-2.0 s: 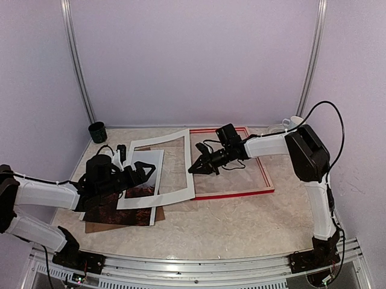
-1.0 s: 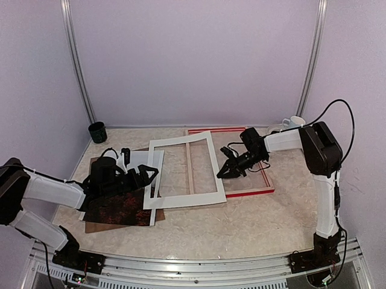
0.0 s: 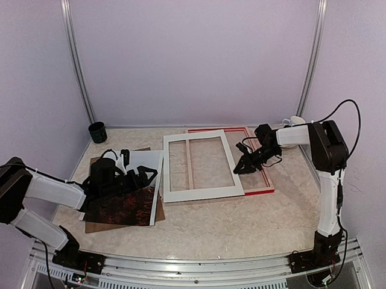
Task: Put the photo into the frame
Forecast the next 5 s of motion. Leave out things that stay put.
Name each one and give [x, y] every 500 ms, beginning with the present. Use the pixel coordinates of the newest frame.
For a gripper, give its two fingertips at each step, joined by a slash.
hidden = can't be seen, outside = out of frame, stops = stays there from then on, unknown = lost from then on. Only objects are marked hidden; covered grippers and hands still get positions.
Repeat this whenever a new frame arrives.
white mat board: [198, 164] [203, 163] [208, 161] [213, 160] [217, 159] [221, 159] [222, 159] stops
robot's right gripper: [235, 172]/[236, 173] [240, 170]/[241, 171] [244, 168]/[245, 168] [247, 167]/[249, 167] [253, 164]/[254, 164] [257, 162]/[258, 162] [259, 161]/[260, 161] [260, 163]/[262, 163] [260, 162]/[262, 162] [258, 162]/[264, 162] [261, 162]/[269, 161]

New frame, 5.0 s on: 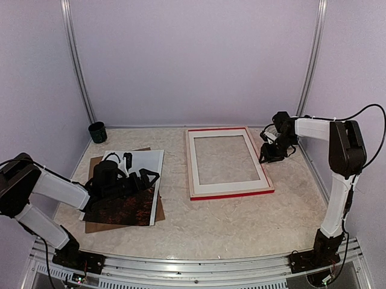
white mat board: [224, 161] [225, 161] [225, 161] [219, 162] stops
red wooden picture frame: [224, 161] [225, 161] [225, 161] [219, 162] stops
robot's left gripper: [145, 182]/[158, 175] [145, 182]/[158, 175] [144, 182]/[158, 175] [148, 179]/[162, 171] [143, 177]/[158, 169] [134, 174]/[151, 165] [121, 139]/[141, 126] [116, 158]/[137, 148] [103, 168]/[123, 158] [102, 176]/[122, 167] [105, 175]/[125, 169]
robot's right gripper: [261, 162]/[268, 161] [261, 159]/[269, 159] [260, 162]/[263, 162] [252, 164]/[256, 164] [246, 161]/[259, 161] [217, 154]/[237, 151] [221, 152]/[241, 151] [210, 153]/[229, 150] [191, 149]/[209, 149] [162, 163]/[181, 164] [146, 176]/[165, 179]

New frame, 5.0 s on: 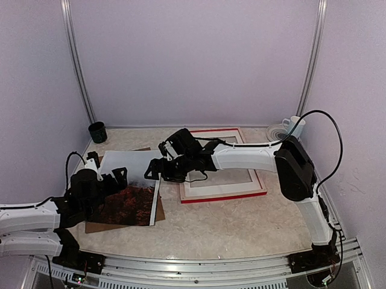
robot's left gripper: [105, 175]/[125, 169] [117, 183]/[135, 178] [120, 181]/[136, 175] [123, 186]/[138, 179] [125, 190]/[140, 183] [125, 191]/[140, 184] [127, 191]/[142, 184] stops
robot's right gripper: [146, 176]/[165, 179] [146, 183]/[164, 187] [145, 184]/[161, 189] [145, 187]/[161, 193] [145, 190]/[160, 197] [147, 189]/[163, 194] [146, 191]/[161, 197] [144, 189]/[158, 197] [145, 192]/[158, 201] [144, 193]/[156, 202] [146, 195]/[154, 202]

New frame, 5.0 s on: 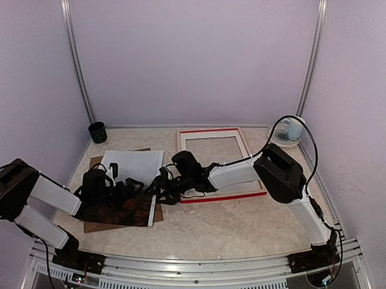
red forest photo print: [125, 187] [125, 187] [125, 187] [129, 185] [139, 183] [154, 183] [168, 183] [180, 184] [192, 184] [197, 185] [194, 187]
robot's left gripper: [129, 191]/[143, 184] [129, 191]/[143, 184] [126, 185]/[139, 178] [126, 184]/[139, 178] [126, 184]/[139, 178] [126, 185]/[139, 178] [130, 186]/[143, 180] [146, 170]/[161, 164] [150, 174]/[165, 169] [158, 166]/[174, 159] [161, 169]/[177, 162]
robot's right gripper: [145, 194]/[154, 202] [150, 199]/[153, 202] [153, 202]/[153, 202] [155, 197]/[155, 197] [167, 182]/[167, 182] [182, 181]/[183, 181] [197, 169]/[198, 169] [209, 165]/[210, 165] [221, 157]/[221, 157] [222, 159]/[222, 159] [219, 155]/[219, 155]

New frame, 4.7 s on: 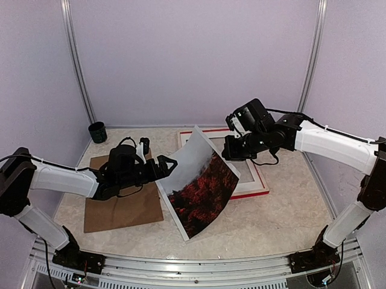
red forest photo print: [197, 186] [192, 187] [187, 188] [183, 188] [182, 188] [181, 189] [181, 190] [182, 190] [182, 188] [180, 184] [178, 178]
robot's left gripper: [160, 169]/[176, 163] [163, 163]/[179, 156] [170, 149]/[185, 139] [174, 156]/[189, 145] [175, 158]/[189, 151] [175, 164]/[186, 159] [179, 163]/[182, 161] [179, 161]/[180, 160] [177, 158]/[179, 157] [176, 151]/[177, 150] [177, 146]/[178, 145]
robot's right gripper: [223, 155]/[223, 155] [207, 158]/[207, 158] [195, 165]/[195, 165] [187, 171]/[187, 171] [181, 178]/[181, 178] [179, 180]/[179, 180] [178, 184]/[179, 184] [171, 187]/[187, 180] [183, 166]/[205, 159] [194, 173]/[214, 169] [204, 170]/[224, 168]

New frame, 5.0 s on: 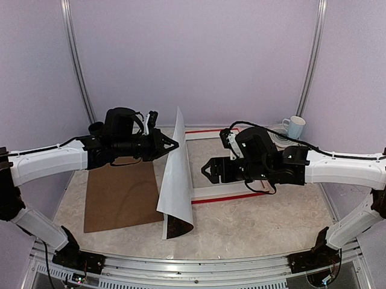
white mat board: [218, 163] [218, 163] [218, 163] [218, 163] [218, 163] [218, 163] [218, 163] [217, 163] [215, 167] [215, 172] [215, 174]
red wooden picture frame: [218, 163] [218, 163] [218, 163] [218, 163] [218, 163] [218, 163] [218, 163] [217, 163] [215, 167] [215, 173] [215, 175]
red forest photo print: [179, 179] [177, 167] [184, 151] [200, 182] [207, 193] [210, 198] [210, 198] [210, 199] [207, 202] [205, 207] [206, 208]
robot's left gripper: [177, 146]/[178, 145] [181, 133]/[182, 132] [185, 111]/[186, 110] [160, 140]/[160, 140] [160, 148]/[162, 145] [166, 157]/[174, 150] [172, 161]/[183, 153] [175, 166]/[186, 159] [176, 171]/[188, 165] [174, 179]/[187, 173] [169, 174]/[182, 167]
robot's right gripper: [203, 170]/[222, 168] [216, 168]/[235, 169] [235, 156]/[253, 160] [244, 159]/[262, 164] [248, 169]/[266, 175] [262, 164]/[278, 173] [248, 154]/[262, 161] [244, 160]/[256, 167] [244, 168]/[256, 174] [244, 176]/[257, 181] [254, 165]/[269, 171]

